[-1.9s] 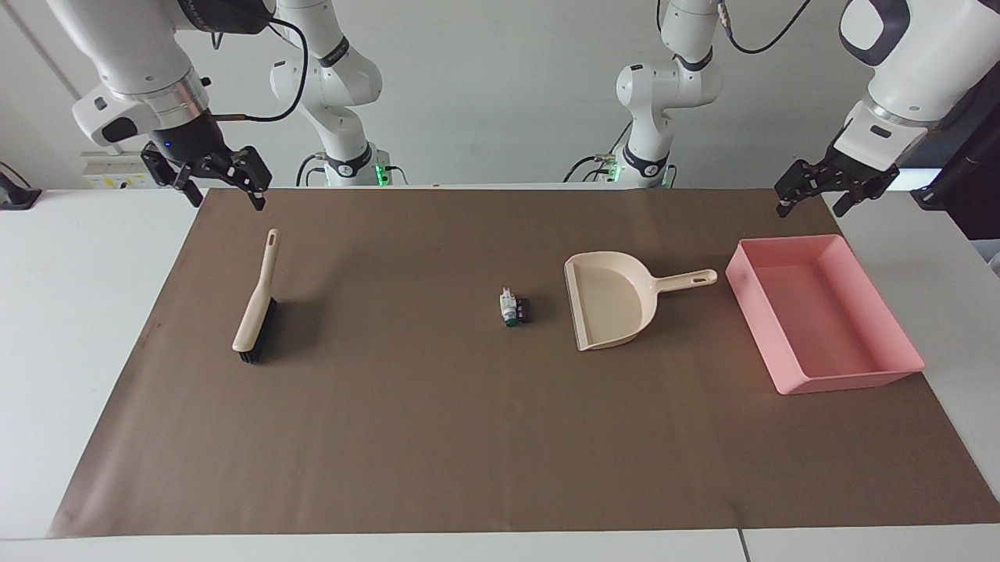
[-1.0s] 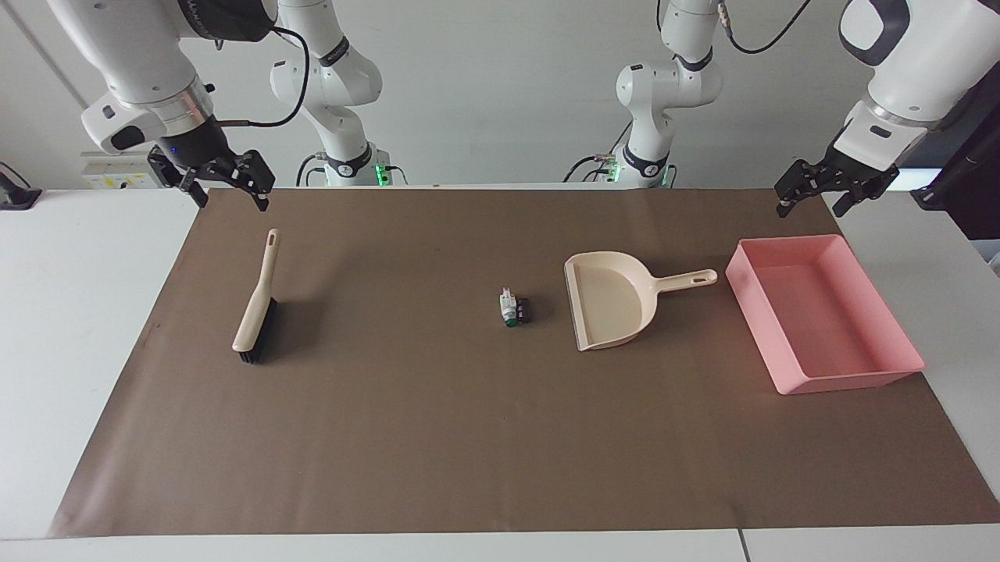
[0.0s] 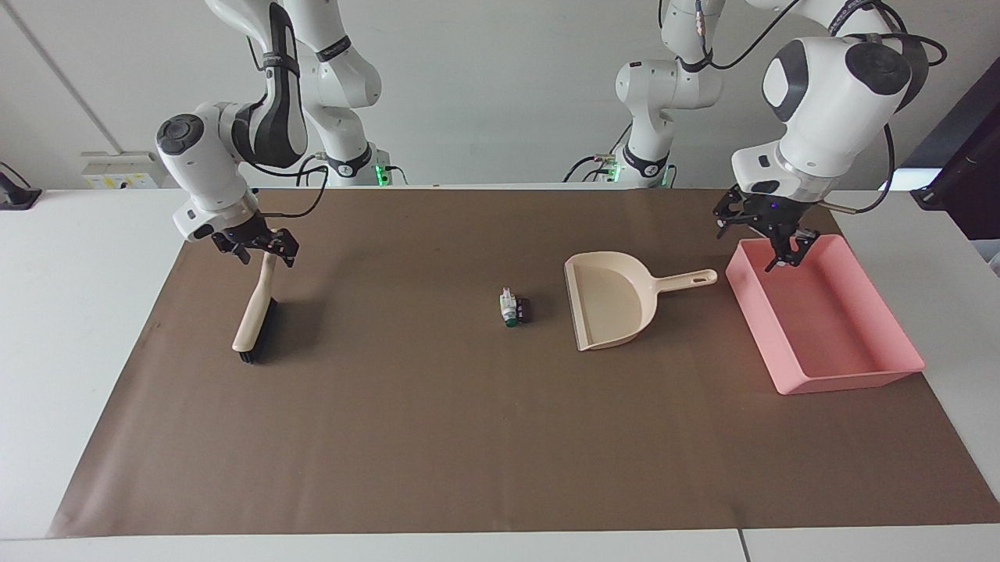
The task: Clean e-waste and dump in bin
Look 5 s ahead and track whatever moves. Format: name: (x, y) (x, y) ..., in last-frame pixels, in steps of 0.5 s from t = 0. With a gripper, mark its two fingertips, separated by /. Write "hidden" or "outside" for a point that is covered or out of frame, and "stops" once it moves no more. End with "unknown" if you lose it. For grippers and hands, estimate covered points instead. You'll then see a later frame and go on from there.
beige hand brush: (258, 304) (258, 304) (258, 305) (260, 306) (342, 301) (417, 291) (463, 291) (514, 293) (568, 283) (552, 265) (445, 256)
beige dustpan: (619, 298) (619, 298) (619, 298) (619, 298) (619, 302) (613, 297) (596, 303) (587, 309) (586, 309) (597, 308) (655, 294)
small electronic push-button switch: (512, 308) (512, 308) (512, 308) (512, 308) (512, 308) (512, 308) (512, 308) (536, 306) (588, 307) (605, 305) (666, 291)
robot's left gripper: (727, 236)/(772, 266) (700, 252)/(724, 289) (676, 273)/(693, 307) (671, 274)/(686, 305) (668, 283)/(674, 295) (676, 271)/(682, 284) (645, 293)/(647, 306) (638, 296)/(641, 310) (638, 297)/(640, 310) (648, 298)/(651, 312) (719, 282)/(723, 296)
robot's right gripper: (248, 262)/(289, 265) (252, 265)/(291, 267) (268, 269)/(282, 270) (267, 269)/(279, 269) (328, 259)/(341, 257) (415, 254)/(426, 253) (452, 253)/(463, 252) (504, 260)/(515, 259) (571, 248)/(581, 246) (547, 226)/(558, 224) (436, 214)/(449, 214)

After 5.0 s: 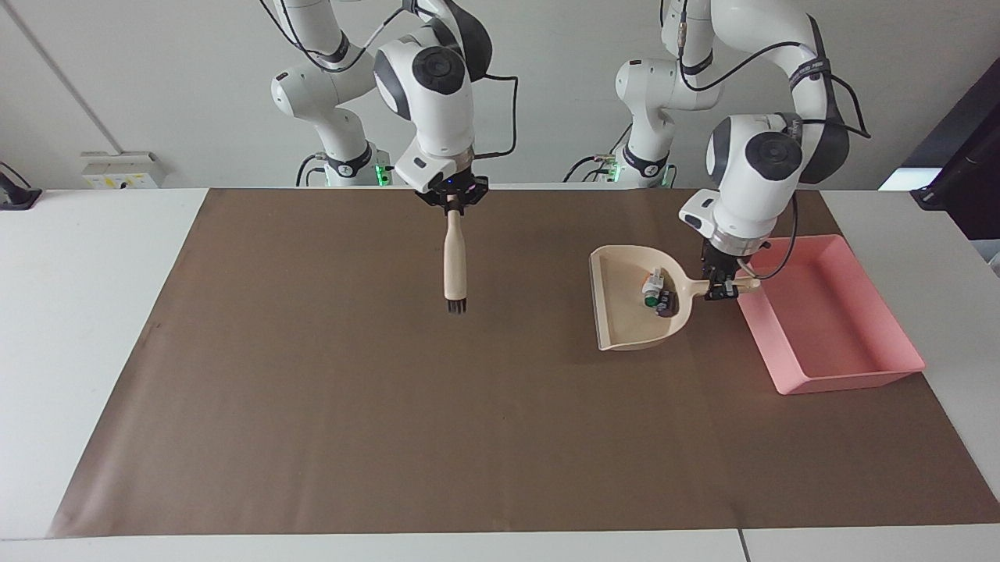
beige hand brush: (455, 254) (313, 279) (256, 300) (253, 304) (259, 304) stops
beige dustpan: (647, 295) (774, 281) (847, 284) (881, 281) (896, 259) (840, 259) (731, 273) (648, 288) (625, 292) stops
small electronic push-button switch: (658, 292) (783, 275) (856, 276) (840, 270) (779, 276) hidden (758, 278) stops
robot's left gripper: (712, 284)/(716, 298) (844, 261)/(852, 275) (926, 254)/(936, 267) (958, 243)/(967, 257) (980, 221)/(990, 236) (925, 209)/(934, 225) (791, 248)/(794, 263) (696, 270)/(698, 284) (677, 277)/(680, 290) (676, 259)/(692, 289) (711, 243)/(756, 256)
robot's right gripper: (445, 213)/(458, 213) (313, 233)/(325, 232) (257, 261)/(269, 260) (255, 267)/(267, 266) (261, 267)/(272, 266) (265, 268)/(276, 267) (253, 271)/(293, 267) (213, 261)/(266, 256) (173, 193)/(230, 202) (177, 201)/(233, 211) (197, 198)/(252, 208)

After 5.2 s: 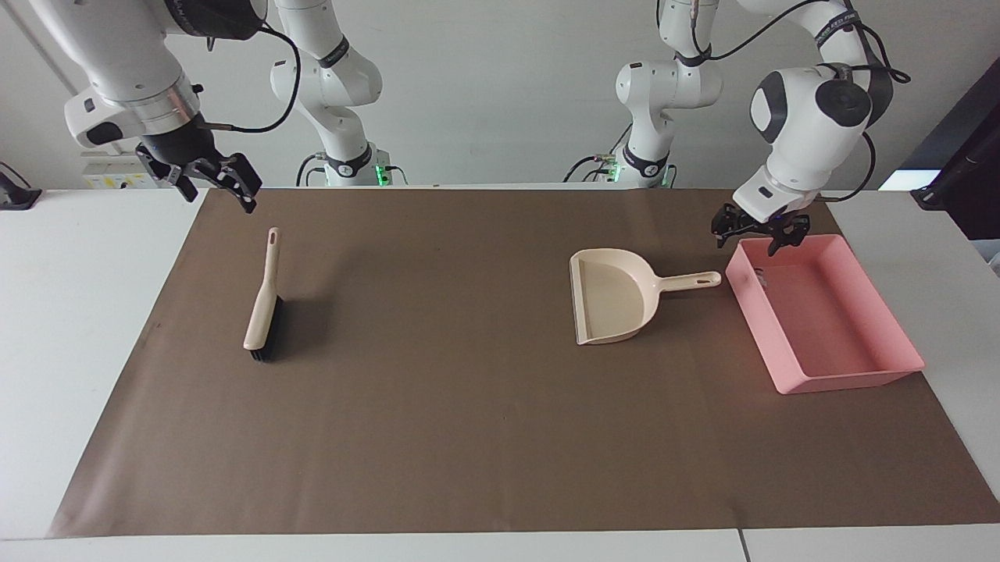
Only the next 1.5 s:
robot's left gripper: (724, 245)/(771, 252) (781, 216)/(833, 215) stops

